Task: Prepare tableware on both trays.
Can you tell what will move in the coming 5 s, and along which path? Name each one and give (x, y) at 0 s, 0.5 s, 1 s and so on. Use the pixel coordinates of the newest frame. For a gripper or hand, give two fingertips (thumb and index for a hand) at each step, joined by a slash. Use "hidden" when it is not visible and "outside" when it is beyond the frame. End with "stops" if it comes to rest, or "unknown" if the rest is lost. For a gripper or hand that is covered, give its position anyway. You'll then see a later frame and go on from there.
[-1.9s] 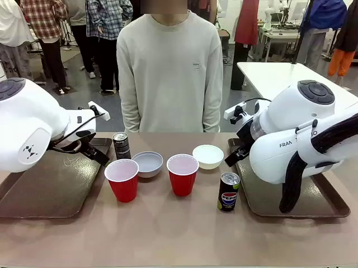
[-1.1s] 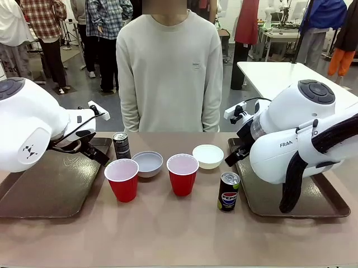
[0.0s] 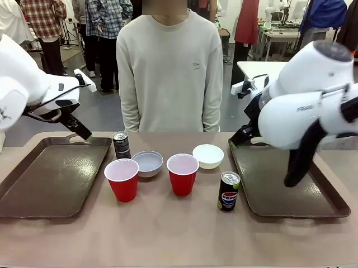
red plastic cup: (122, 180) (122, 180) (122, 180) (122, 180) (122, 180) (122, 180) (122, 180) (122, 180) (122, 180) (125, 175) (150, 107)
human hand on the left: outside outside outside outside outside outside outside outside (141, 129)/(113, 135) (144, 163)/(101, 169) (148, 95)/(137, 104)
robot's left gripper: (91, 142)/(73, 127) (47, 188)/(37, 167) (36, 195)/(25, 173) (18, 158)/(7, 159) outside outside outside stops
robot's right gripper: (255, 136)/(235, 147) (300, 174)/(272, 191) (305, 183)/(276, 201) (340, 158)/(325, 150) outside outside outside outside outside outside (284, 116)/(262, 116)

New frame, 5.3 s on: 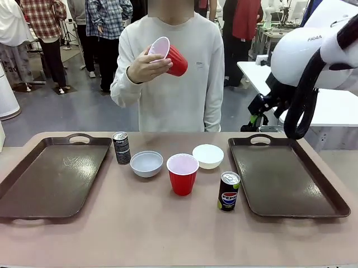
red plastic cup: (167, 58) (128, 95) (51, 151) stops
red plastic cup: (182, 174) (182, 174) (182, 174) (182, 174) (182, 174) (182, 174) (182, 174) (182, 174) (182, 164) (179, 115) (218, 125)
white bowl: (208, 156) (208, 156) (208, 156) (208, 156) (208, 156) (208, 156) (219, 153) (250, 150) (339, 147) (340, 149) (332, 154)
human hand on the left: (152, 46)/(163, 56) (129, 75)/(106, 93) (68, 142)/(28, 142) outside outside outside outside outside outside outside outside
human hand on the right: outside outside outside outside outside outside outside (183, 133)/(191, 148) (174, 159)/(196, 177) (169, 111)/(175, 132) (206, 122)/(221, 136)
robot's right gripper: (276, 116)/(252, 120) (275, 115)/(251, 119) (243, 126)/(221, 129) (238, 144)/(217, 148) (223, 152)/(216, 153) (222, 155)/(220, 155) (221, 155)/(220, 155) (271, 139)/(270, 139) outside outside (342, 142)/(342, 142)

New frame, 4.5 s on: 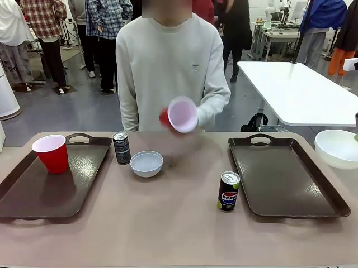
red plastic cup: (179, 115) (218, 125) (257, 136) (272, 141) (282, 145) (287, 147) stops
white bowl: (340, 149) (332, 154) (324, 160) (310, 164) (294, 168) (284, 172) (283, 178) (282, 189) stops
human hand on the right: (169, 111)/(175, 132) (206, 122)/(221, 136) (242, 133)/(266, 139) outside outside outside outside outside outside outside outside
robot's right gripper: outside (342, 142)/(342, 142) (329, 149)/(329, 149) outside (335, 154)/(334, 154) (296, 167)/(295, 167) (295, 177)/(294, 177) (302, 178)/(286, 183) (313, 166)/(296, 170) (356, 150)/(352, 137) outside

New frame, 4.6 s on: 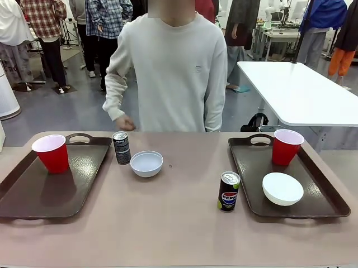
black and silver Pepsi can: (121, 149) (121, 149) (121, 149) (121, 149) (99, 139) (83, 142) (80, 145) (80, 145) hidden hidden (80, 145)
human hand on the left: (135, 127)/(130, 130) (133, 132)/(125, 134) (131, 137)/(120, 139) (130, 142)/(115, 144) (106, 133)/(89, 134) (91, 137)/(71, 138) outside outside outside outside outside
robot's left gripper: outside outside outside outside (68, 134)/(46, 140) (76, 148)/(53, 149) (7, 166)/outside (87, 161)/(64, 159) (124, 176)/(101, 169) (120, 172)/(97, 165) (131, 157)/(107, 150)

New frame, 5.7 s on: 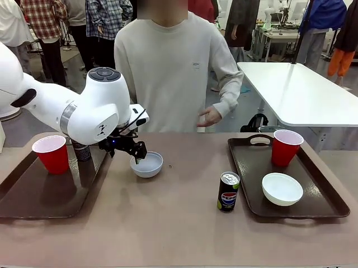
light grey bowl: (147, 164) (147, 164) (146, 163) (151, 160) (141, 156) (116, 161) (98, 158) (80, 155) (67, 160) (57, 170) (51, 177)
black and lime Pepsi can: (228, 192) (228, 192) (228, 189) (189, 107) (167, 73) (205, 111) (227, 128) (249, 145) (258, 152) stops
human hand on the right: (199, 115)/(197, 126) (218, 171)/(248, 181) (216, 186)/(239, 194) (195, 98)/(177, 111) (175, 69)/(156, 77) (195, 103)/(202, 110) (212, 112)/(220, 116) (229, 121)/(237, 121) outside outside outside
robot's left gripper: (140, 164)/(116, 157) (141, 164)/(123, 164) (142, 166)/(136, 166) (143, 163)/(141, 163) (131, 158)/(130, 158) (108, 162)/(107, 162) (66, 151)/(64, 151) (65, 152)/(63, 151) (52, 160)/(50, 160) (42, 169)/(40, 169) (45, 178)/(43, 177)

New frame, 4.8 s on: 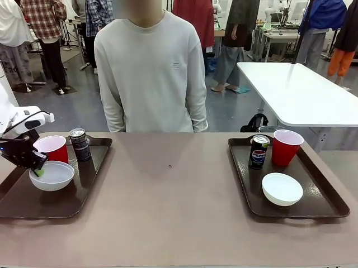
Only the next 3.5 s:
light grey bowl: (51, 175) (51, 179) (51, 182) (50, 186) stops
robot's left gripper: (42, 174)/(41, 174) (55, 182)/(34, 178) (57, 175)/(39, 170) (50, 151)/(32, 159) (5, 86)/outside outside outside outside

